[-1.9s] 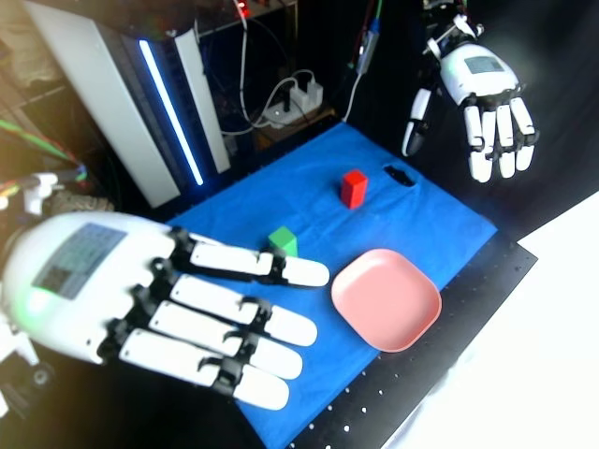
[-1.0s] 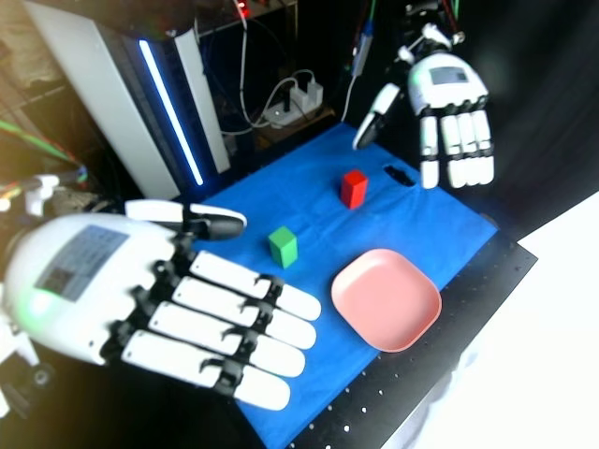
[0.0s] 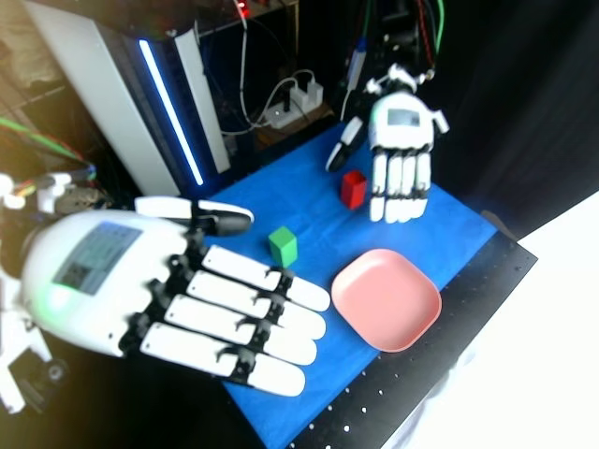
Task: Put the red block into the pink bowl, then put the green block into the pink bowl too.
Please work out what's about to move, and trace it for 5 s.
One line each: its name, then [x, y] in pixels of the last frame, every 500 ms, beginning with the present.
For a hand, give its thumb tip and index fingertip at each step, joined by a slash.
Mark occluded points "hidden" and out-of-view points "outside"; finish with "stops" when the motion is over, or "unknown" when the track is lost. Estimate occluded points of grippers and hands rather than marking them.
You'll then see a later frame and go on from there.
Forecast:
red block: [354, 189] [358, 190] [363, 191] [379, 194] [412, 201] [438, 211] [435, 230] [433, 249] [426, 258] [420, 268] [411, 280]
left robot hand: [251, 220]/[328, 302] [253, 221]/[330, 301] [255, 223]/[331, 300] [259, 222]/[335, 297] [264, 217]/[344, 292] [271, 211]/[353, 285] [281, 201]/[368, 272] [291, 191]/[383, 260] [294, 190]/[386, 256] [298, 189]/[389, 253] [300, 188]/[392, 250]
right robot hand: [330, 169]/[376, 220] [341, 178]/[374, 217] [352, 187]/[371, 215] [370, 195]/[384, 217] [399, 204]/[419, 225] [422, 215]/[447, 235] [420, 232]/[445, 256] [417, 249]/[443, 277] [411, 257]/[436, 285] [404, 265]/[430, 293] [401, 268]/[430, 302]

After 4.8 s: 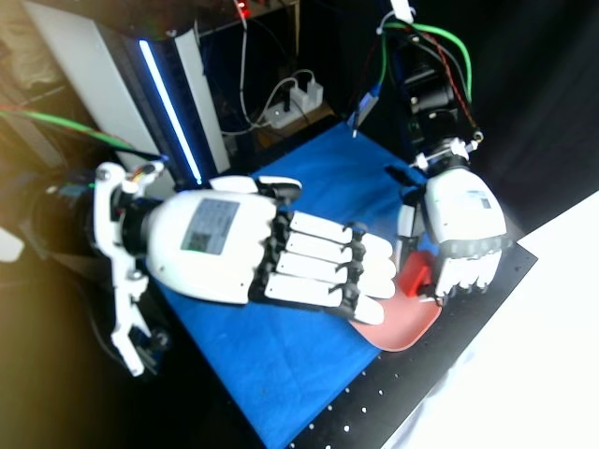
red block: [416, 273] [403, 291] [393, 305] stops
green block: hidden hidden hidden hidden hidden hidden hidden hidden [287, 252] [308, 265] hidden
left robot hand: [299, 188]/[390, 251] [302, 187]/[393, 249] [303, 184]/[395, 245] [287, 176]/[380, 227] [272, 190]/[353, 236] [268, 197]/[337, 242] [272, 210]/[324, 244] [275, 225]/[312, 248] [278, 235]/[306, 250] [297, 246]/[326, 261] [314, 260]/[342, 274]
right robot hand: [401, 269]/[426, 297] [401, 266]/[435, 309] [406, 259]/[454, 312] [418, 235]/[476, 283] [414, 223]/[482, 269] [411, 218]/[482, 265] [406, 220]/[475, 267] [404, 222]/[470, 269] [405, 223]/[467, 269] [395, 224]/[448, 269] [378, 223]/[426, 270]

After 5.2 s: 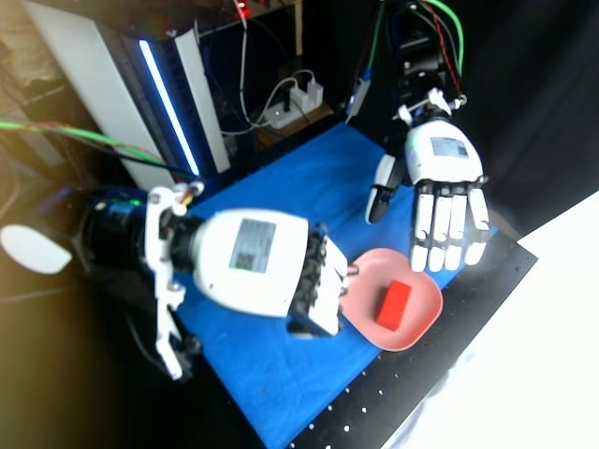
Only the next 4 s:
left robot hand: [320, 266]/[347, 280] [342, 275]/[365, 289] [362, 266]/[387, 279] [368, 270]/[390, 284] [371, 271]/[395, 284] [375, 268]/[410, 279] [383, 263]/[441, 272] [389, 221]/[475, 219] [354, 224]/[414, 201]
right robot hand: [371, 222]/[417, 270] [364, 216]/[404, 260] [353, 203]/[404, 239] [337, 192]/[386, 222] [331, 187]/[382, 212] [334, 185]/[391, 207] [347, 186]/[412, 206] [386, 169]/[489, 174] [390, 146]/[502, 133]

